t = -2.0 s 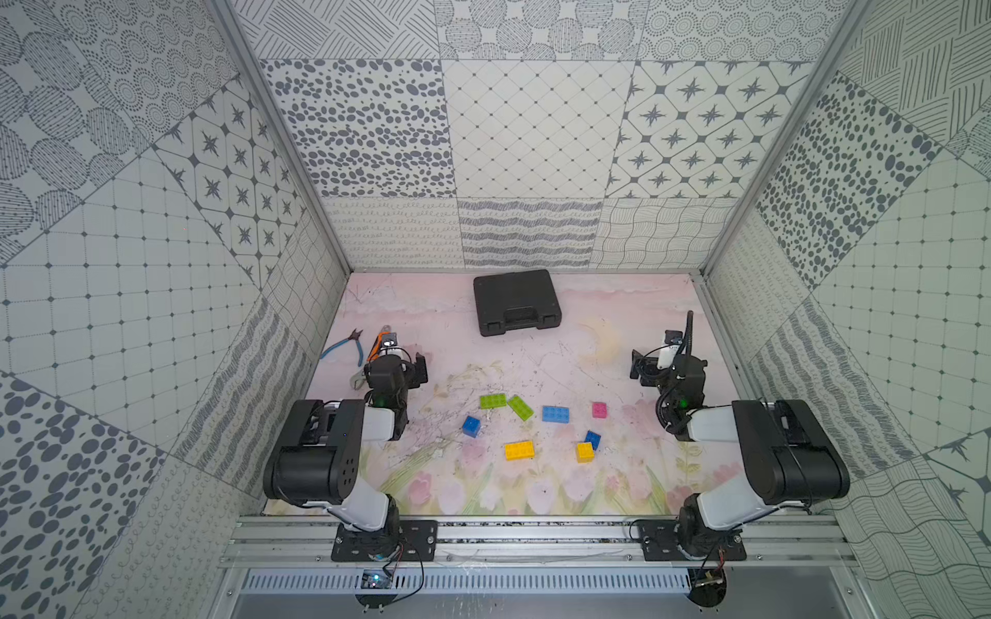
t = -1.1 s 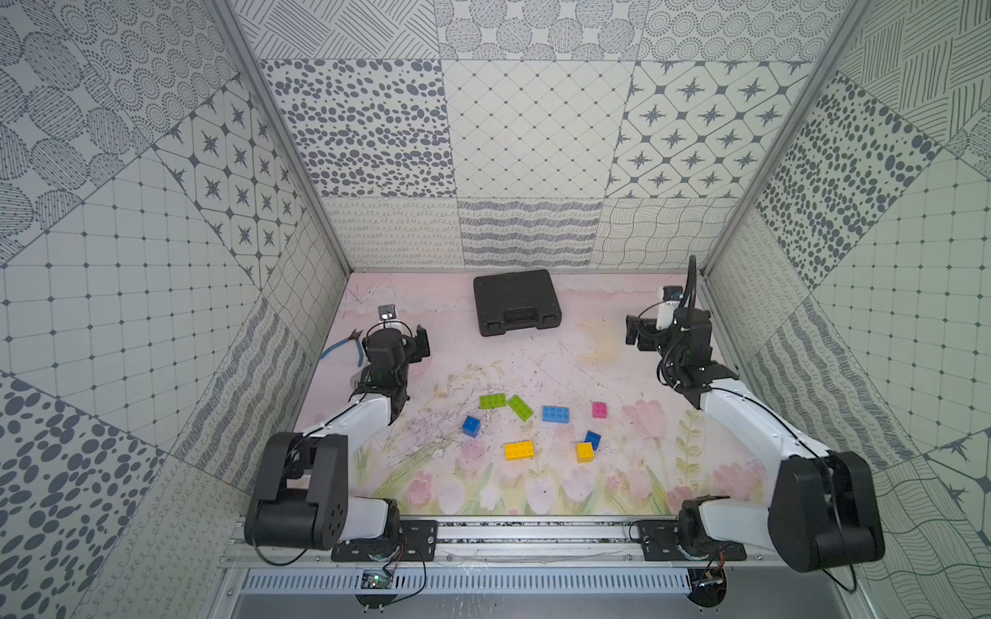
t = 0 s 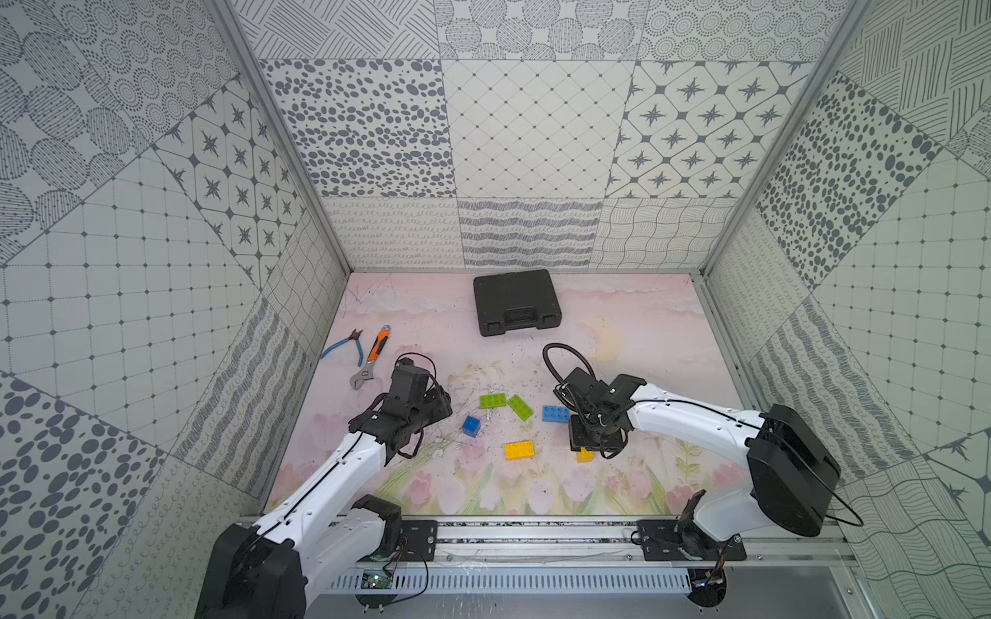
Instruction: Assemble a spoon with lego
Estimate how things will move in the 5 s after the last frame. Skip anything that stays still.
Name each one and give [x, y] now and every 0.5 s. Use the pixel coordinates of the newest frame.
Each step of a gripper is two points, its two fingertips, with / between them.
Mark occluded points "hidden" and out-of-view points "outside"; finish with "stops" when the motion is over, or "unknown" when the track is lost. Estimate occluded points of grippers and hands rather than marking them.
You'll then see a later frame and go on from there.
small yellow lego brick: [584, 452] [584, 452] [582, 452] [578, 450] [543, 432] [508, 419] [488, 421] [486, 421] stops
robot's left gripper: [428, 406]/[448, 397] [443, 414]/[444, 413] [462, 410]/[463, 409] [468, 425]/[469, 424] [475, 427]/[475, 426] [436, 417]/[460, 401] [391, 416]/[426, 393] [379, 428]/[416, 406] stops
robot's right gripper: [574, 444]/[598, 445] [575, 447]/[592, 448] [575, 448]/[589, 449] [569, 446]/[583, 447] [543, 425]/[557, 425] [498, 413]/[512, 412] [479, 417]/[494, 415] stops

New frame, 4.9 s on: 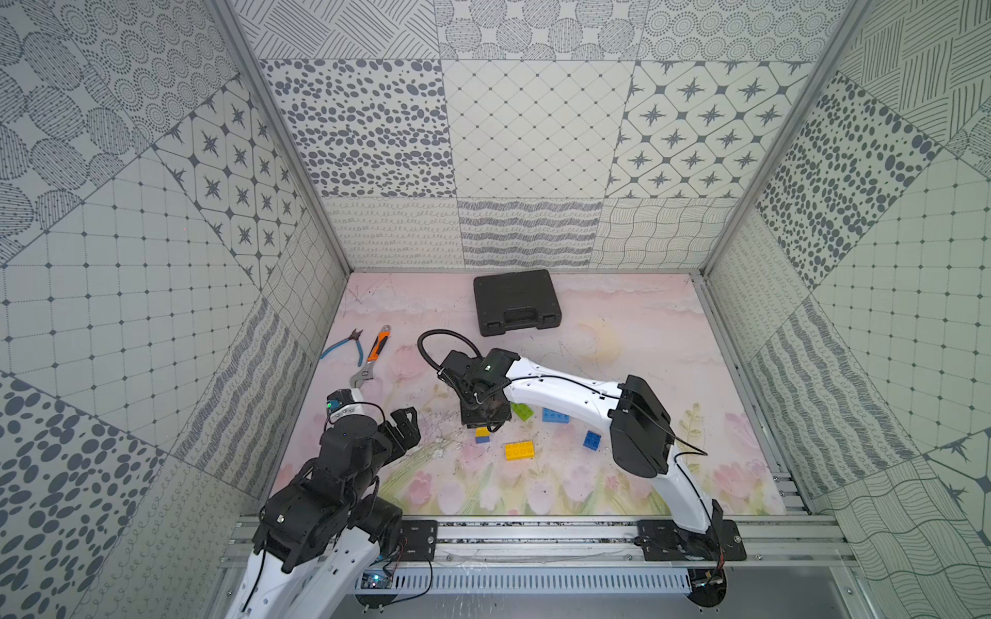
robot's left gripper: [376, 432]/[413, 411] [375, 432]/[413, 412] [374, 434]/[411, 414] [371, 435]/[409, 415] [380, 426]/[419, 410] [504, 389]/[536, 413] [535, 404]/[551, 431] [521, 394]/[548, 407] [513, 411]/[543, 404] [511, 421]/[535, 409] [510, 419]/[532, 406]
robot's right gripper: [474, 422]/[488, 421] [472, 425]/[487, 422] [472, 425]/[486, 423] [470, 434]/[493, 429] [473, 399]/[515, 394] [599, 377]/[635, 389] [605, 382]/[636, 396] [605, 387]/[636, 400] [605, 390]/[635, 403] stops

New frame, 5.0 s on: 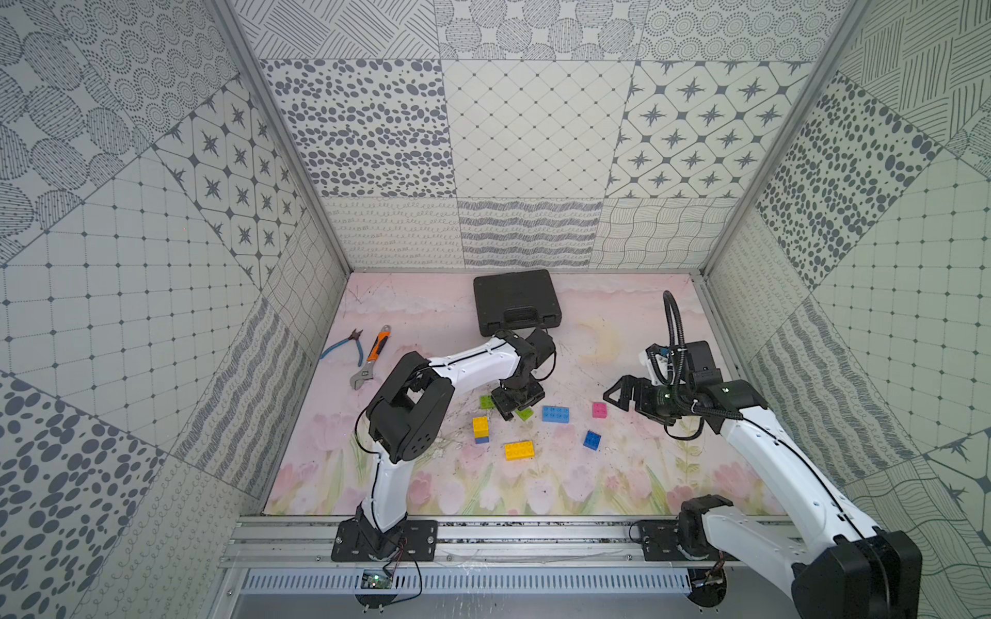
long green lego brick: [520, 407] [520, 407] [520, 405] [525, 388] hidden hidden [483, 422] [483, 422] [482, 421] hidden hidden
robot's left gripper: [510, 419]/[532, 406] [513, 415]/[529, 405] [518, 412]/[528, 408] [523, 383]/[536, 383] [485, 396]/[493, 407] [474, 413]/[476, 427] stops

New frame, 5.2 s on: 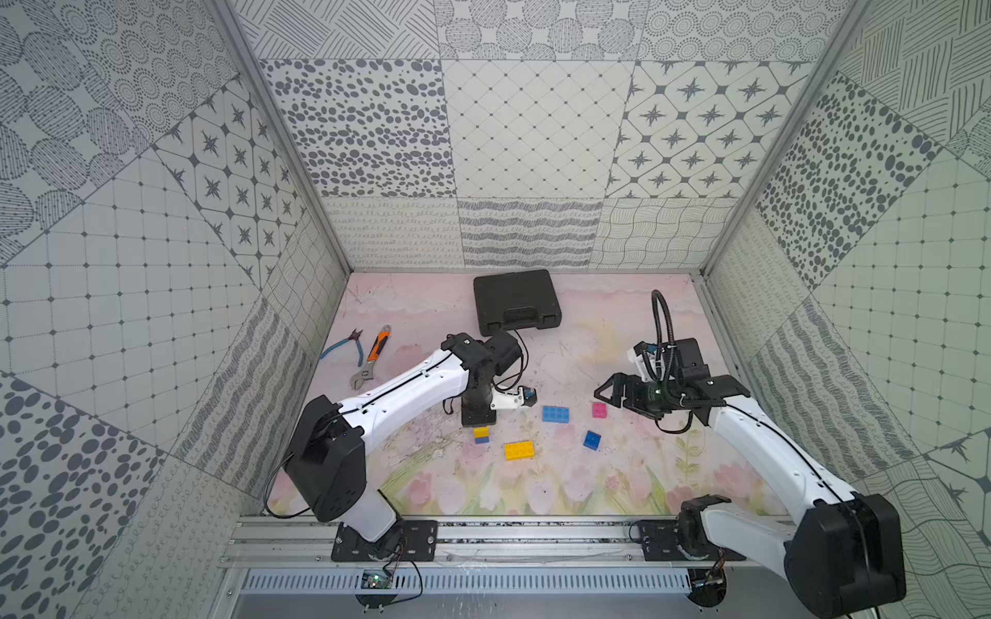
robot's left gripper: [482, 412]/[483, 425] [514, 401]/[515, 413] [521, 411]/[522, 426] [523, 403]/[525, 435] [520, 432]/[518, 461] [522, 439]/[522, 463] [522, 446]/[523, 459] [524, 436]/[525, 449] [502, 413]/[504, 427] [480, 420]/[482, 434] [481, 415]/[483, 429]

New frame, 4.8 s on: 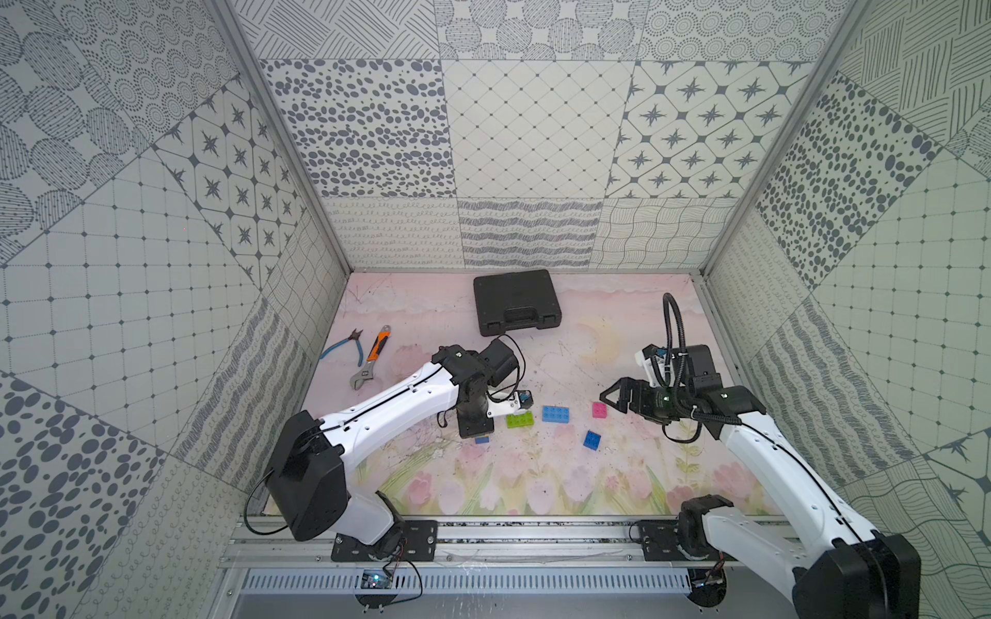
robot's left gripper: [478, 418]/[480, 432] [482, 414]/[484, 428] [482, 416]/[484, 429] [482, 418]/[484, 431] [484, 402]/[488, 434] [511, 380]/[514, 415] [526, 395]/[530, 426] [527, 404]/[531, 431] [521, 408]/[525, 433] [518, 413]/[521, 431] [522, 412]/[524, 424]

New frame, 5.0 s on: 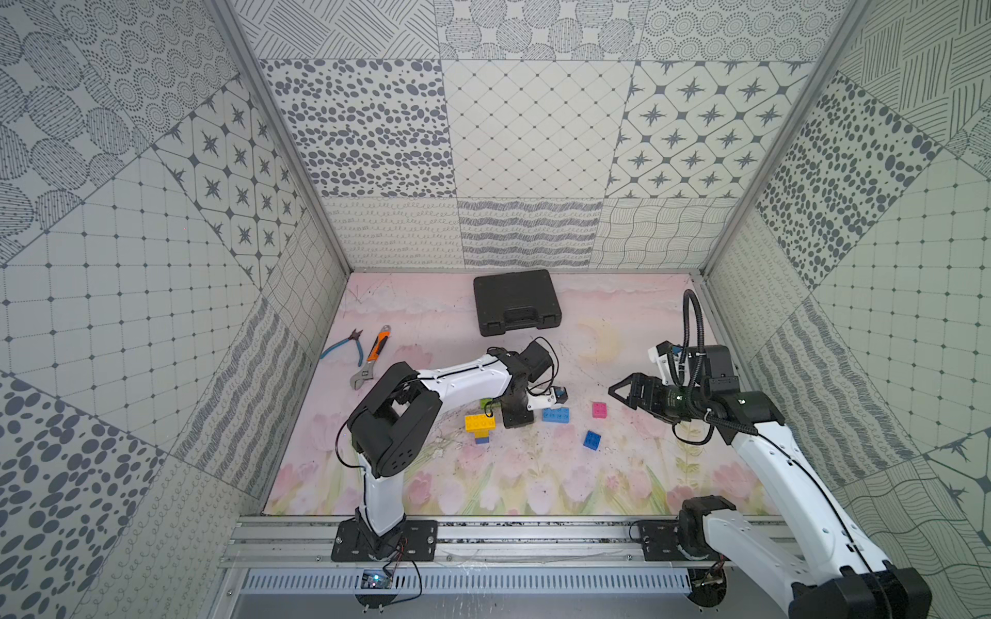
robot's left gripper: [521, 414]/[523, 425] [517, 390]/[520, 403] [471, 414]/[473, 428] [468, 416]/[469, 430] [470, 416]/[472, 429] [472, 415]/[473, 429] [472, 416]/[474, 431] [472, 416]/[473, 430] [472, 416]/[474, 430] [473, 412]/[476, 437] [475, 398]/[480, 431]

